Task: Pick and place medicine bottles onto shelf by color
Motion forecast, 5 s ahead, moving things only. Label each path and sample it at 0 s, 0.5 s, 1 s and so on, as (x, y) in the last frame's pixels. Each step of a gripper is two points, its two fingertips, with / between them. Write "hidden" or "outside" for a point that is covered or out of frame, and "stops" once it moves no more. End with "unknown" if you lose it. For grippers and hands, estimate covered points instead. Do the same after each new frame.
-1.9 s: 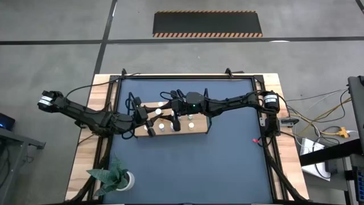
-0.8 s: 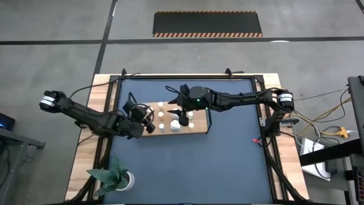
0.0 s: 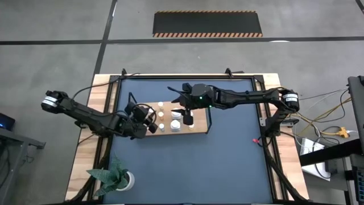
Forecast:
robot's right gripper: (172, 110)/(172, 103) (173, 110)/(173, 104) (167, 108)/(167, 101) (160, 108)/(160, 100) (160, 109)/(160, 100) (160, 111)/(159, 102) (159, 112)/(158, 104) (163, 115)/(162, 107) stops

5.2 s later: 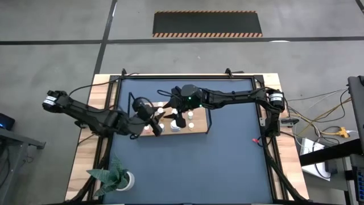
robot's left gripper: (161, 107)/(164, 111) (164, 109)/(166, 113) (164, 109)/(166, 113) (163, 108)/(166, 112) (160, 105)/(164, 114) (161, 109)/(165, 119) (164, 108)/(169, 118) (165, 109)/(169, 116) stops

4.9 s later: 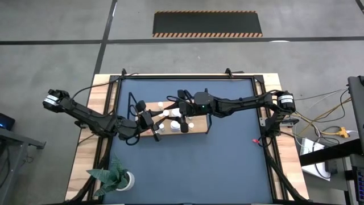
orange bottle with white cap: (166, 115) (165, 116) (168, 133) (169, 132) (169, 127) (168, 126) (167, 125) (167, 125) (166, 118) (154, 112) (146, 109)
robot's left gripper: (166, 111)/(168, 115) (165, 111)/(167, 114) (170, 134)/(170, 138) (170, 129)/(171, 133) (169, 123)/(170, 127) (169, 122)/(169, 126) (168, 121)/(169, 125) (166, 118)/(168, 126) (156, 112)/(158, 121) (147, 107)/(150, 115) (141, 104)/(144, 112)
robot's right gripper: (165, 117)/(164, 109) (168, 119)/(167, 111) (184, 123)/(181, 115) (176, 129)/(173, 120) (170, 127)/(168, 118) (169, 126)/(167, 118) (168, 124)/(168, 120) (168, 124)/(168, 120) (167, 119)/(167, 115) (155, 112)/(155, 109) (148, 108)/(148, 105)

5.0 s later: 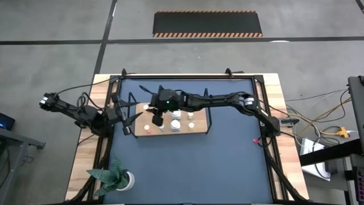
orange bottle with white cap: (146, 109) (142, 106) (140, 104) (142, 107) (143, 110) (144, 113) (144, 114) stops
robot's left gripper: (141, 104)/(144, 112) (140, 103)/(143, 112) (140, 103)/(143, 112) (140, 103)/(143, 112) (140, 103)/(143, 112) (140, 103)/(143, 112) (140, 103)/(143, 112) (140, 103)/(143, 112) (140, 103)/(143, 112) (145, 106)/(147, 114) (156, 111)/(157, 117)
robot's right gripper: (148, 108)/(148, 105) (142, 106)/(143, 103) (141, 104)/(142, 101) (145, 109)/(146, 106) (144, 112)/(145, 110) (144, 113)/(145, 109) (145, 114)/(145, 110) (146, 115)/(146, 110) (150, 113)/(151, 108) (172, 122)/(171, 120) (188, 128)/(188, 128)

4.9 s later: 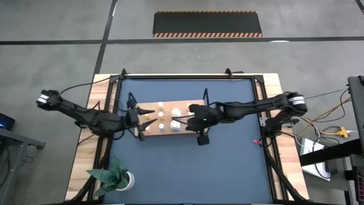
robot's left gripper: (155, 111)/(157, 118) (146, 113)/(146, 113) (146, 112)/(146, 112) (145, 113)/(145, 113) (146, 111)/(146, 111) (148, 112)/(148, 112) (149, 114)/(149, 114) (144, 111)/(144, 111) (145, 113)/(145, 113) (146, 114)/(146, 114) (146, 107)/(146, 107)
robot's right gripper: (185, 128)/(185, 128) (194, 127)/(194, 127) stops

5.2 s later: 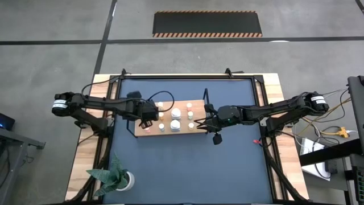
robot's left gripper: (145, 107)/(145, 107) (145, 112)/(145, 112) (147, 114)/(147, 114) (149, 112)/(149, 112) (156, 129)/(156, 129) (145, 125)/(145, 125) (139, 123)/(139, 123) (142, 126)/(142, 126) stops
robot's right gripper: (197, 128)/(197, 128) (197, 128)/(197, 128) (197, 128)/(197, 128) (197, 128)/(197, 128) (206, 123)/(206, 123) (221, 118)/(221, 118) (230, 118)/(230, 118) (232, 116)/(232, 116) (228, 116)/(228, 116) stops

